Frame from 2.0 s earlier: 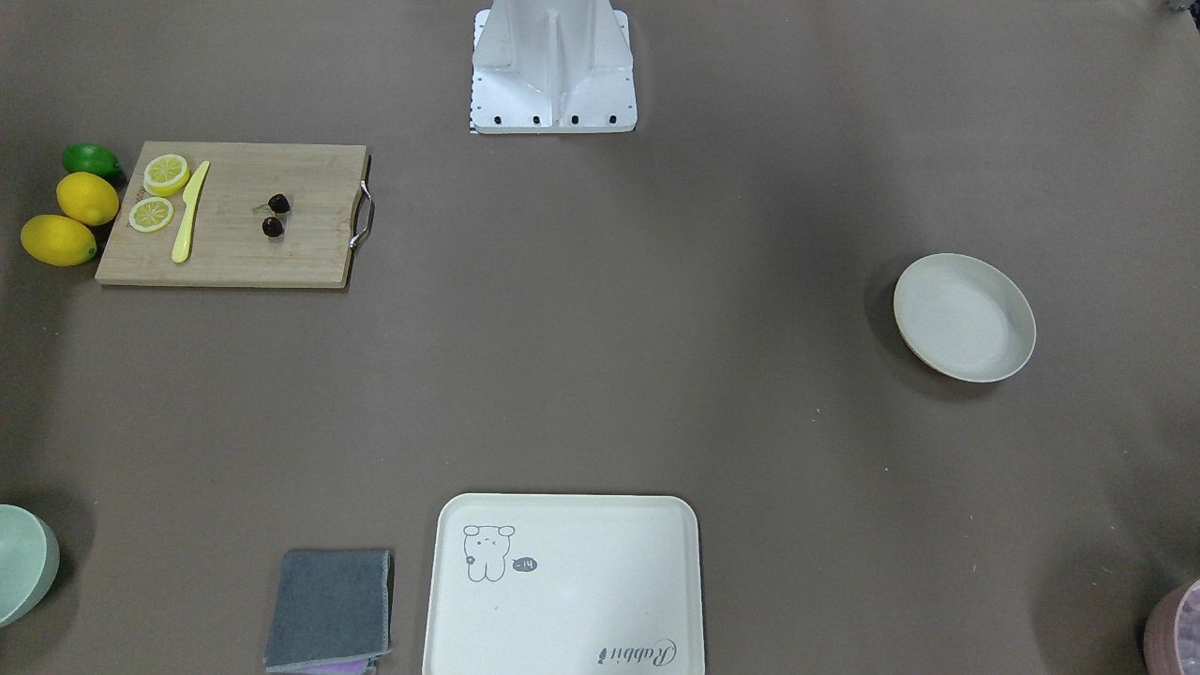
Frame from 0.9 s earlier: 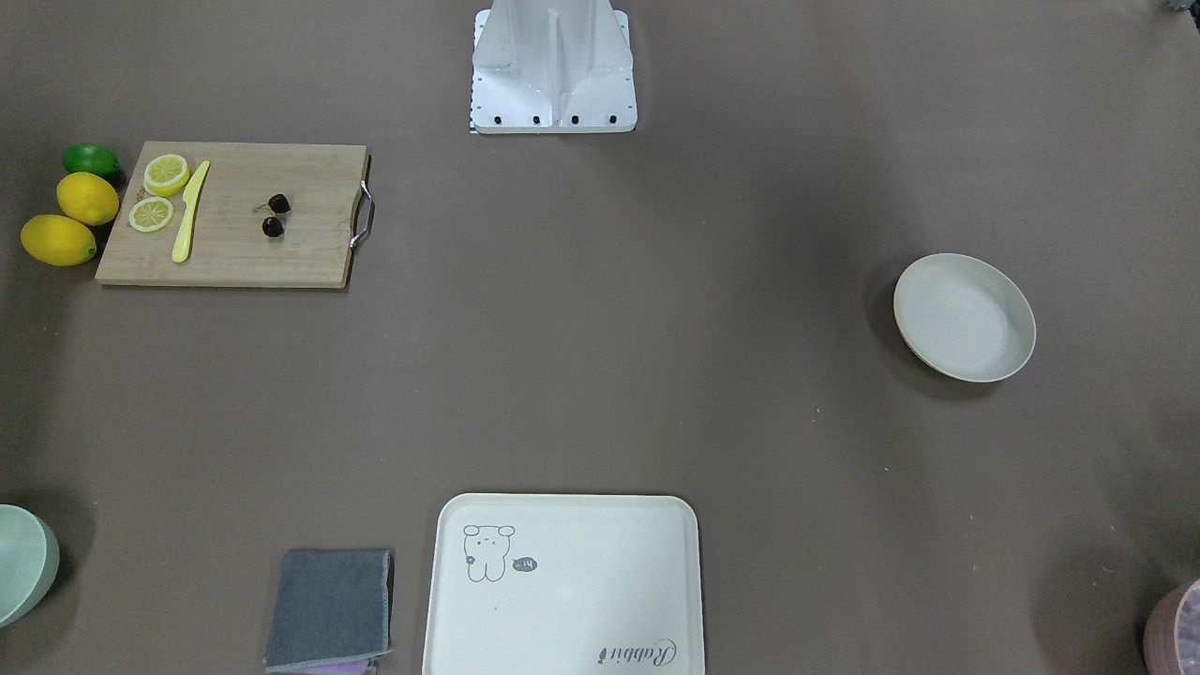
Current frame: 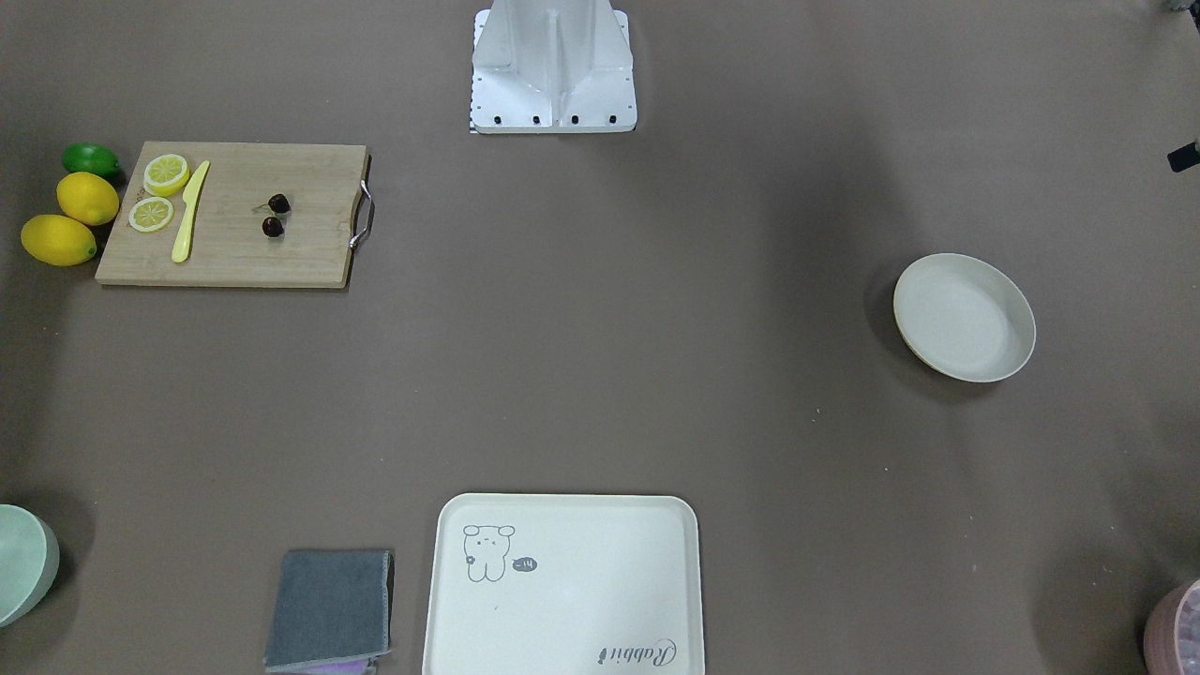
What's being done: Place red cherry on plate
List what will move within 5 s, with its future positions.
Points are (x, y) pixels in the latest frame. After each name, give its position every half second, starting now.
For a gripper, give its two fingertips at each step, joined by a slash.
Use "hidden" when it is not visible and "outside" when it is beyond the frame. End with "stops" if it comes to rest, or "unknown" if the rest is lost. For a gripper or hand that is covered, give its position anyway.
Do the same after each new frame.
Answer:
robot's left gripper: outside/(1163, 175) (1189, 243)/(1149, 227) (1158, 290)/(1111, 280) (1122, 314)/(1072, 307) (1049, 329)/(1002, 323) (1033, 320)/(989, 311) (1035, 292)/(994, 279) (1040, 287)/(1002, 274) (1031, 292)/(1004, 284) (1018, 293)/(1011, 291) (1019, 299)/(1017, 299)

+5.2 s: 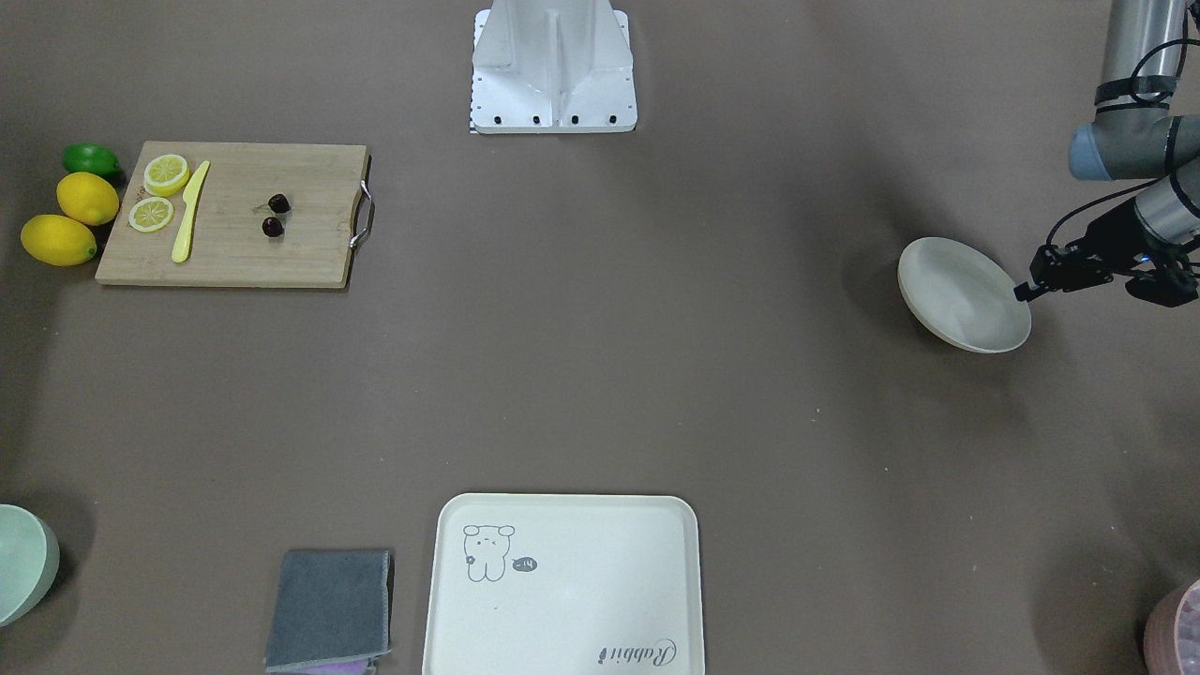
round white plate: (964, 294) (899, 289) (835, 285) (751, 286) (660, 290) (602, 291) (594, 289) (585, 286) stops
robot's left gripper: (1013, 297)/(1012, 296) (980, 281)/(979, 280) (916, 269)/(915, 269) (810, 288)/(808, 287) (724, 294)/(722, 294) (659, 269)/(657, 269) (644, 265)/(642, 264) (654, 278)/(647, 278) (673, 288)/(626, 284) (670, 257)/(609, 252) (657, 251)/(598, 250)

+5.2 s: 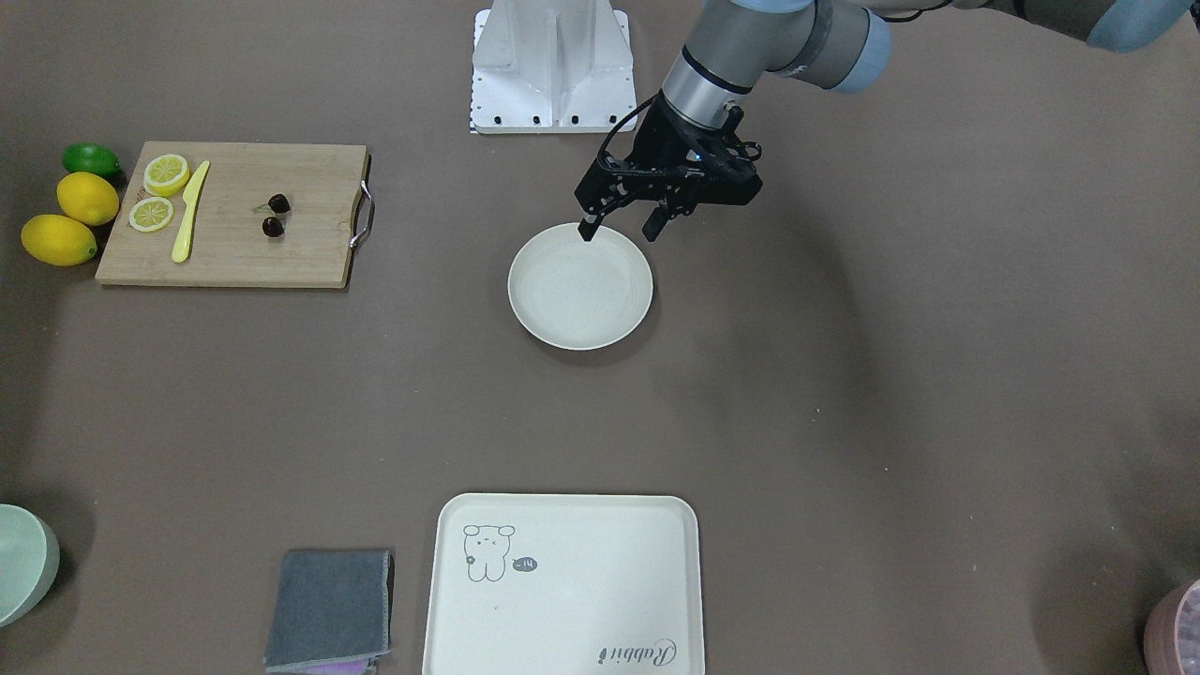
robot's left gripper: (646, 239)/(587, 238) (623, 216)/(572, 222) (612, 212)/(582, 216) (796, 231)/(748, 229) (948, 252)/(897, 245) (1065, 269)/(1018, 258) (1132, 295)/(1080, 286) (1147, 303)/(1095, 296) (1152, 308)/(1099, 303) stops
robot's right gripper: outside outside outside outside outside outside outside outside (151, 148)/(64, 155) (271, 168)/(199, 172) (297, 201)/(233, 205)

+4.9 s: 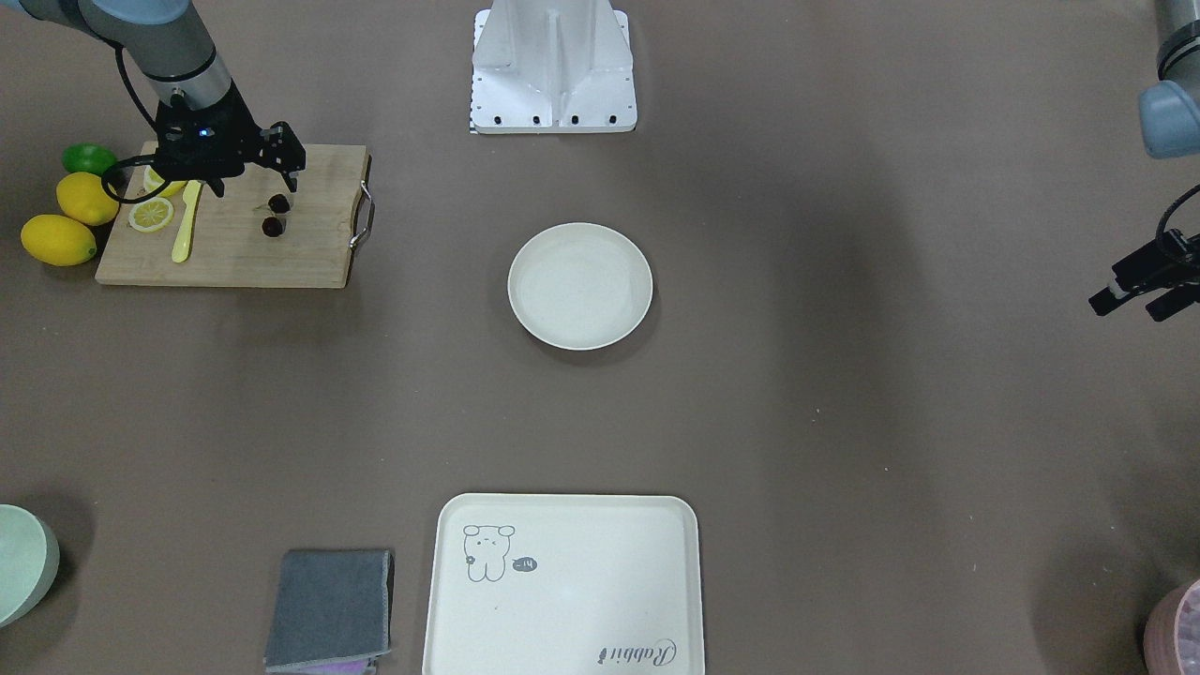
pair of dark red cherries: (274, 214) (274, 214) (274, 214) (274, 214) (274, 208) (271, 178) (268, 141) (314, 135) (435, 179) (557, 222) (574, 258)
robot's right gripper: (295, 192)/(229, 196) (303, 209)/(240, 213) (305, 212)/(248, 215) (292, 215)/(277, 215) (292, 202)/(278, 203) (258, 161)/(244, 162) (247, 109)/(232, 110) (371, 118)/(354, 117) (524, 144)/(508, 143) (586, 209)/(572, 208) (594, 271)/(581, 271)

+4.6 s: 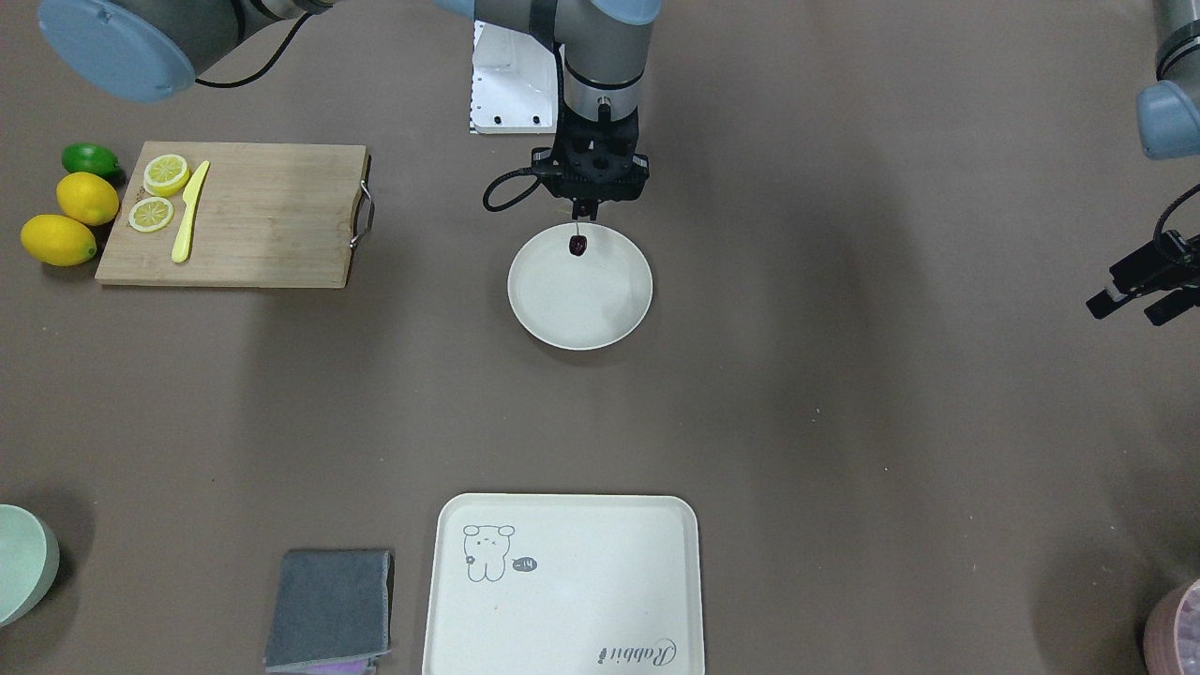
pair of dark red cherries: (579, 231) (573, 264) (567, 288) stops
robot's left gripper: (1150, 320)/(1095, 312) (1146, 315)/(1093, 309) (1142, 310)/(1089, 303) (1141, 309)/(1089, 302) (1135, 309)/(1082, 302) (1113, 309)/(1061, 298) (1115, 296)/(1065, 278) (1107, 281)/(1057, 259) (1088, 274)/(1036, 253) (1061, 256)/(1007, 238) (1058, 219)/(1001, 200)
robot's right gripper: (591, 222)/(578, 221) (589, 276)/(576, 275) (580, 283)/(565, 282) (605, 274)/(551, 272) (538, 239)/(462, 238) (235, 223)/(139, 229) outside outside outside outside outside

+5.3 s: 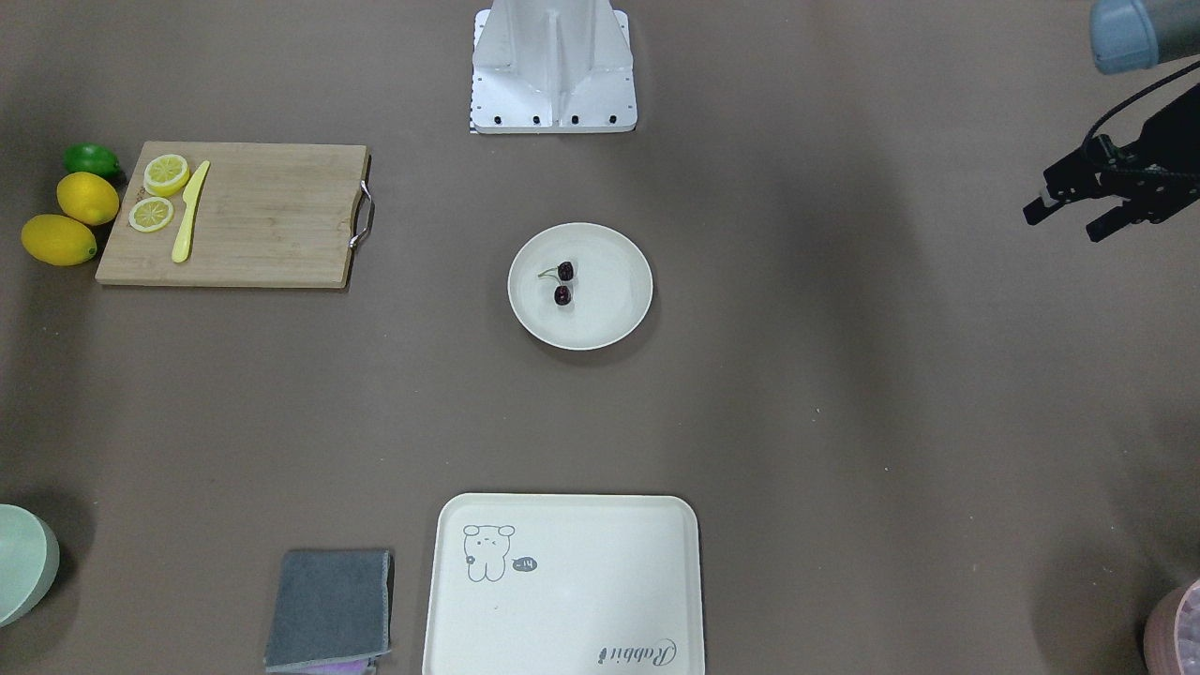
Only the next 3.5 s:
robot's left gripper: (1088, 236)/(1029, 220) (1142, 288)/(1084, 277) (1158, 328)/(1101, 320) (1178, 334)/(1121, 329) (1194, 333)/(1136, 327) outside/(1198, 315) outside outside

